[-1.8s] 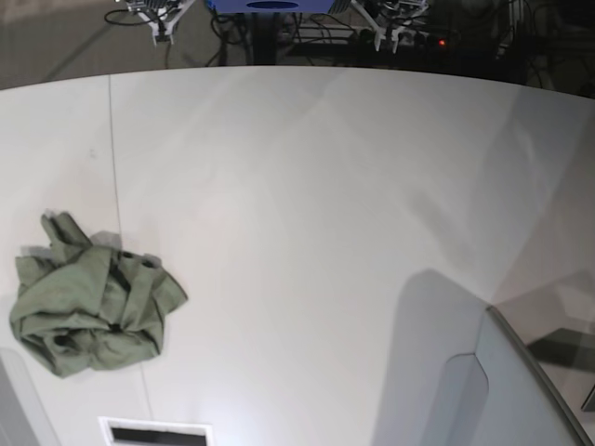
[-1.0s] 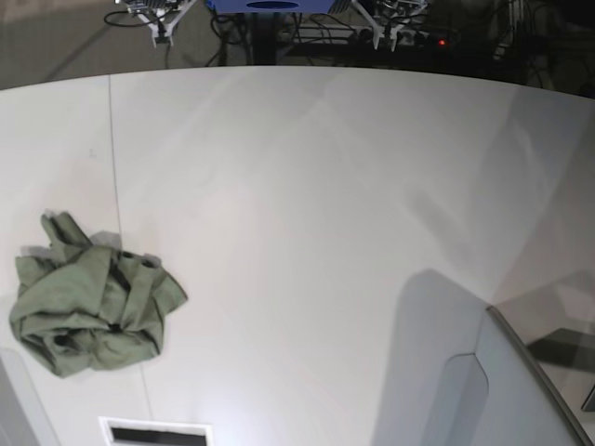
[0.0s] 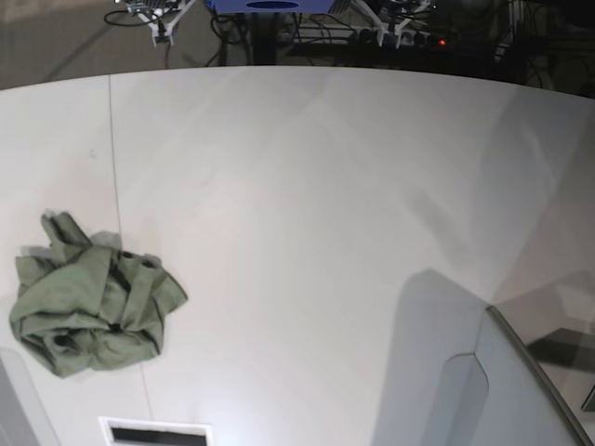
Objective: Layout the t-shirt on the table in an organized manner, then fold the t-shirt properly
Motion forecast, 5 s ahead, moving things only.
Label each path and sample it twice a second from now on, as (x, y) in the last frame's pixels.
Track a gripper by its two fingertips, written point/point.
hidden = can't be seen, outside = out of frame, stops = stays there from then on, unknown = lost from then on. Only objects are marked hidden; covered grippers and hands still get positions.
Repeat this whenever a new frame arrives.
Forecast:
green t-shirt: (93, 305) (93, 305) (93, 305) (93, 305) (93, 305) (151, 268) (209, 230) (220, 223) (220, 223) (220, 223) (187, 212)
robot's left gripper: (381, 12)/(381, 12) outside (435, 91)/(435, 91) (335, 202)/(334, 202) (347, 191)/(347, 191) (385, 206)/(385, 206) (344, 199)/(344, 199) (348, 191)/(348, 191) (464, 176)/(464, 176) stops
robot's right gripper: (175, 1)/(175, 1) outside (88, 84)/(88, 84) (54, 294)/(53, 294) (89, 293)/(63, 277) (134, 248)/(131, 246) (217, 170)/(200, 175) (217, 210)/(185, 230) (268, 232)/(243, 257) (225, 248)/(224, 249) (115, 241)/(113, 242)

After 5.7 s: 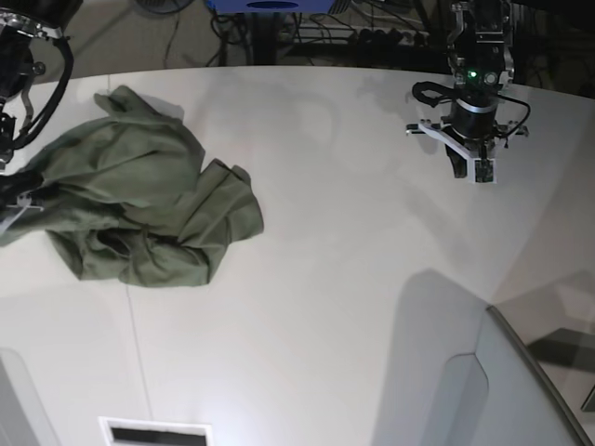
green t-shirt: (139, 197) (135, 202) (116, 216) (111, 219) (177, 238) (183, 231) (188, 234) (181, 237) (177, 237) (174, 232) (173, 230)
robot's left gripper: (461, 174)/(461, 174) (279, 214)/(278, 214) (224, 223)/(224, 223) (241, 229)/(241, 228) (357, 246)/(356, 245) (318, 261)/(318, 261) (347, 232)/(347, 232) (382, 203)/(382, 203) (415, 195)/(415, 195) (415, 196)/(415, 196) (337, 226)/(337, 226)
robot's right gripper: outside outside outside outside outside (30, 343)/(28, 344) (1, 308)/outside (192, 241)/(160, 266) (174, 209)/(163, 217) (113, 219)/(101, 225) (236, 224)/(201, 259)

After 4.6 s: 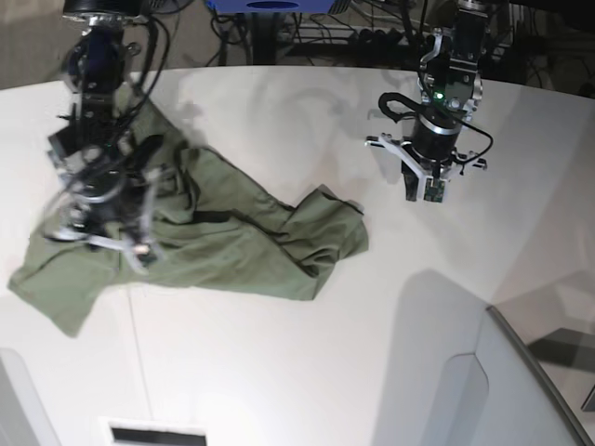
green t-shirt: (173, 230) (173, 230) (173, 230) (173, 230) (176, 234) (184, 243) (194, 259) (209, 291) (205, 283) (197, 280) (190, 277)
robot's left gripper: (413, 197)/(413, 197) (339, 218)/(338, 218) (412, 194)/(411, 194) (443, 187)/(443, 187) (428, 185)/(428, 185) (264, 224)/(264, 224) (226, 237)/(226, 237) (318, 323)/(318, 322) (344, 360)/(344, 360) (201, 245)/(201, 245) (254, 259)/(254, 259)
robot's right gripper: (149, 234)/(130, 246) (243, 221)/(209, 256) (241, 215)/(211, 248) (217, 234)/(213, 239) (216, 287)/(215, 288) (197, 347)/(196, 347) (178, 390)/(176, 391) (158, 428)/(157, 428) (110, 349)/(109, 350) (67, 314)/(66, 315) (65, 320)/(64, 321)

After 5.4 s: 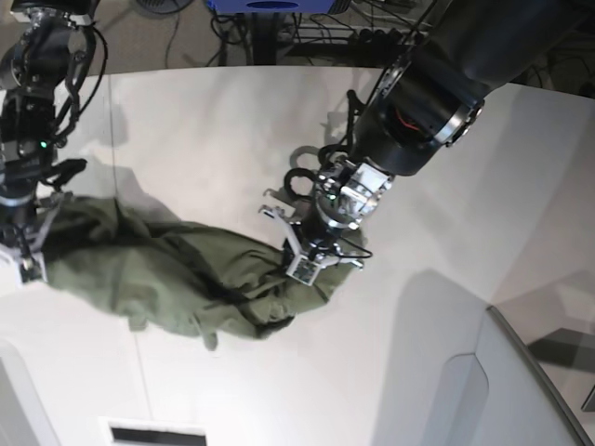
green t-shirt: (184, 274) (237, 238) (260, 226) (262, 227) (263, 227) (256, 224) (243, 219) (238, 217) stops
robot's left gripper: (295, 265)/(294, 265) (347, 249)/(347, 249) (394, 245)/(394, 245) (427, 241)/(426, 241) (429, 230)/(428, 230) (429, 229)/(429, 229) (438, 231)/(438, 231) (363, 298)/(362, 298) (299, 302)/(282, 292) (299, 309)/(275, 296) (272, 264)/(268, 238)
robot's right gripper: (16, 262)/(15, 262) (66, 157)/(65, 157) (103, 189)/(60, 206) (176, 219)/(136, 244) (202, 221)/(184, 231) (189, 232)/(187, 232) (125, 241)/(124, 242) (119, 253)/(118, 254) (120, 252)/(118, 253) (120, 252)/(118, 253) (115, 250)/(113, 251)

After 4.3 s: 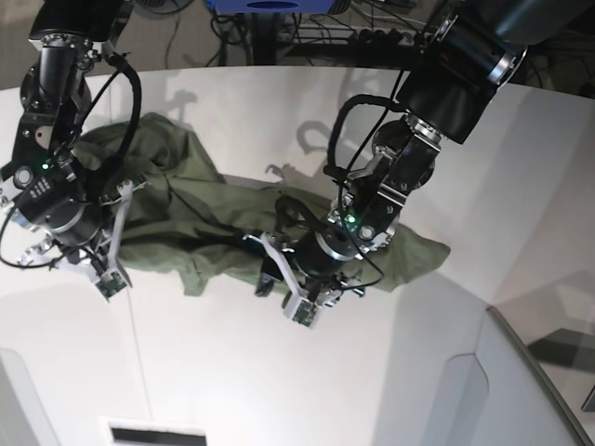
green t-shirt: (238, 217) (238, 217) (238, 217) (238, 217) (238, 217) (225, 236) (230, 290) (322, 358) (361, 326) (348, 274) (338, 231)
robot's left gripper: (287, 303)/(265, 293) (279, 284)/(268, 259) (269, 284)/(264, 258) (300, 303)/(287, 258) (270, 272)/(265, 250) (293, 328)/(292, 327) (313, 400)/(312, 399) outside (311, 334)/(311, 332) (344, 139)/(345, 138) (376, 125)/(382, 101)
robot's right gripper: (120, 253)/(118, 253) (114, 251)/(113, 252) (115, 250)/(113, 251) (114, 250)/(112, 251) (114, 250)/(113, 251) (114, 274)/(112, 274) (84, 363)/(83, 364) outside (69, 384)/(68, 384) (114, 309)/(113, 309) (223, 263)/(204, 280)

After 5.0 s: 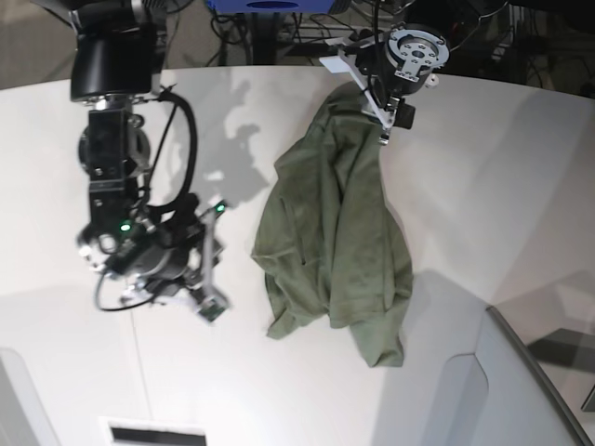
green t-shirt: (338, 231) (338, 231) (338, 231) (338, 231) (338, 231) (335, 233) (312, 232) (305, 227) stops
robot's left gripper: (376, 125)/(382, 101) (412, 172)/(400, 142) (432, 184)/(419, 167) (461, 182)/(461, 182) (458, 170)/(457, 169) (457, 159)/(457, 159) (434, 162)/(434, 162) (395, 277)/(369, 262) (400, 303)/(371, 298) (382, 315)/(354, 311) (353, 311)/(352, 311)
robot's right gripper: (223, 263)/(204, 280) (293, 235)/(258, 264) (295, 244)/(270, 259) (281, 251)/(280, 251) (290, 243)/(258, 264) (275, 239)/(272, 241) (228, 243)/(228, 244) (225, 221)/(224, 221) stops

